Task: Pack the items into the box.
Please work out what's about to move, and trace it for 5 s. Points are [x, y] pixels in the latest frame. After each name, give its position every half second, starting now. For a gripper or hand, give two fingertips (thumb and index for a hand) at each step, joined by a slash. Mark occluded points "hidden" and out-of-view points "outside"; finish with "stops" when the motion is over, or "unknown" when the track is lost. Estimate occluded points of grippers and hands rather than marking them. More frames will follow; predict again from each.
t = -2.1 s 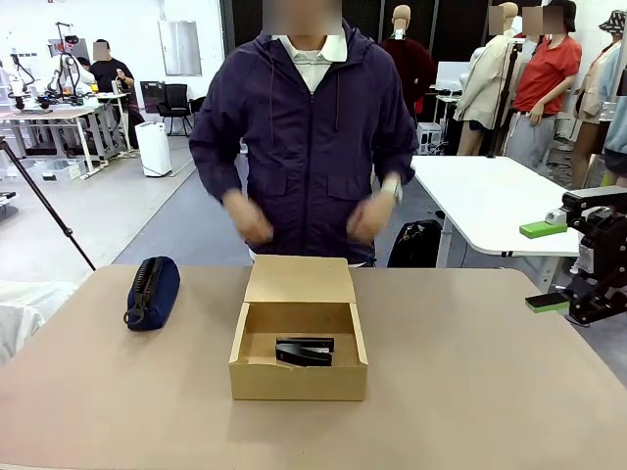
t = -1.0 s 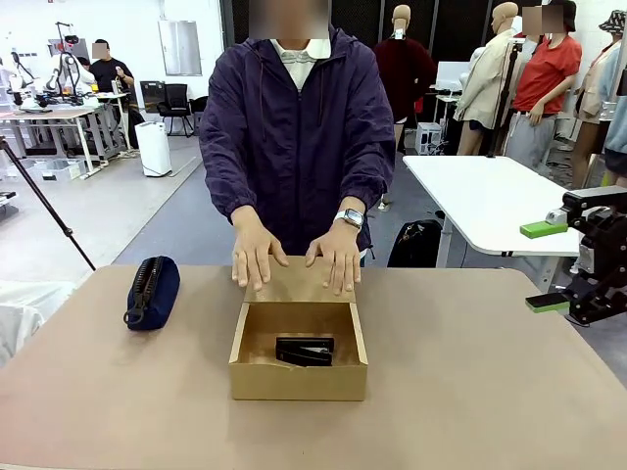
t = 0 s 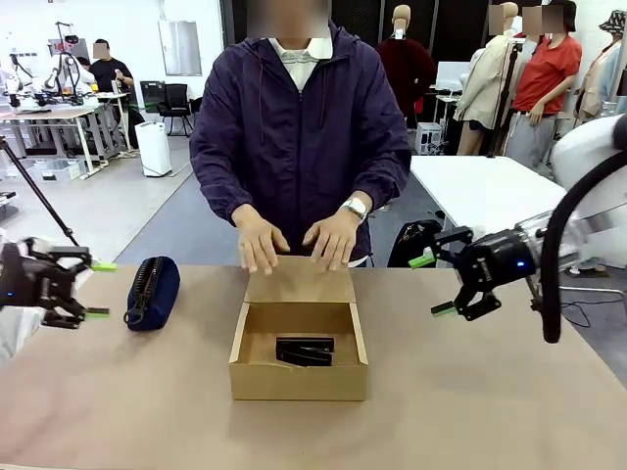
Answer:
brown cardboard box with hinged lid: [299, 331] [299, 331] [299, 331] [299, 331] [299, 331] [299, 331] [299, 331] [299, 330] [299, 327] [299, 313] [299, 309]
hand on the left: [288, 250]/[275, 265] [274, 254]/[264, 267] [260, 259]/[253, 269] [252, 262]/[247, 271] stops
hand on the right: [304, 244]/[313, 261] [336, 252]/[344, 266] [369, 260]/[375, 270] [390, 262]/[395, 271] [394, 257]/[398, 266] [393, 260]/[397, 270] stops
robot's left gripper: [117, 273]/[111, 313] [126, 278]/[121, 317] [196, 262]/[188, 299] [258, 274]/[243, 302] [257, 276]/[242, 303] [261, 259]/[254, 288] [265, 262]/[261, 290] [267, 263]/[264, 287] [270, 268]/[268, 279] [274, 254]/[274, 265] [269, 255]/[270, 264]
robot's right gripper: [431, 314]/[410, 269] [428, 314]/[407, 272] [422, 297]/[400, 260] [389, 292]/[369, 260] [377, 289]/[361, 257] [375, 294]/[360, 264] [349, 283]/[338, 253] [337, 281]/[330, 257] [333, 275]/[329, 261] [331, 260]/[327, 248] [331, 255]/[328, 243]

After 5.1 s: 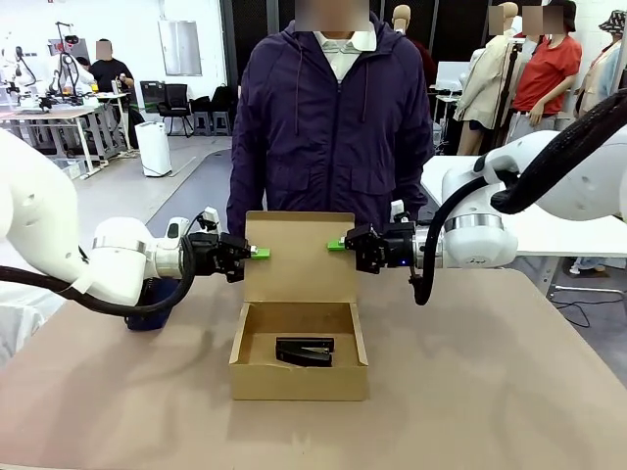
brown cardboard box with hinged lid: [299, 308] [299, 312] [299, 316] [299, 328] [300, 342] [300, 352] stops
robot's left gripper: [270, 255]/[271, 265] [268, 257]/[269, 266] [253, 262]/[257, 263] [253, 288]/[260, 285] [247, 302]/[256, 295] [209, 306]/[225, 292] [190, 284]/[204, 265] [254, 310]/[267, 287] [262, 355]/[278, 328] [258, 347]/[273, 320] [207, 285]/[230, 272]
robot's right gripper: [332, 257]/[329, 245] [331, 259]/[328, 247] [329, 265]/[328, 259] [330, 284]/[330, 284] [330, 303]/[332, 308] [363, 311]/[368, 320] [387, 275]/[385, 284] [328, 292]/[324, 307] [324, 320]/[322, 338] [326, 314]/[326, 332] [375, 267]/[368, 262]

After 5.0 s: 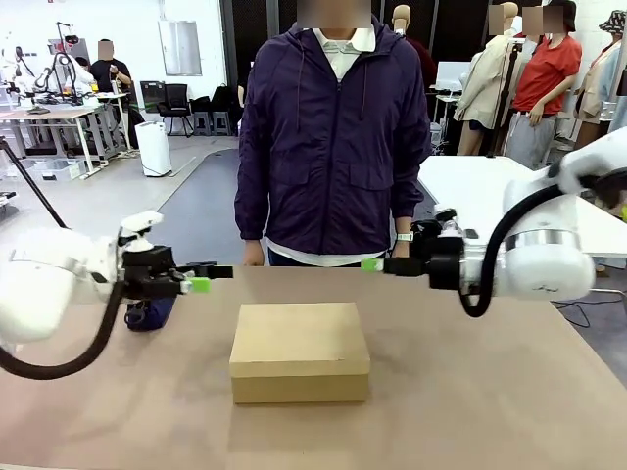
hand on the left: [263, 262]/[258, 271] [263, 262]/[258, 271] [279, 251]/[271, 259] [253, 327]/[230, 356] [254, 334]/[237, 357] [255, 341]/[245, 358] [256, 349]/[252, 359] [248, 356]/[243, 371] [260, 289]/[254, 299] [262, 256]/[256, 264] [251, 266]/[246, 275]
hand on the right: [392, 264]/[398, 273] [391, 264]/[397, 273] [363, 255]/[369, 262] [350, 328]/[357, 354] [350, 337]/[355, 358] [350, 346]/[353, 362] [350, 355]/[351, 365] [356, 355]/[357, 372] [353, 298]/[357, 311] [358, 264]/[364, 274] [361, 267]/[367, 277]
robot's left gripper: [207, 285]/[230, 272] [125, 257]/[143, 283] [109, 257]/[119, 290] stops
robot's right gripper: [375, 267]/[368, 262] [471, 289]/[472, 253] [484, 292]/[487, 252] stops

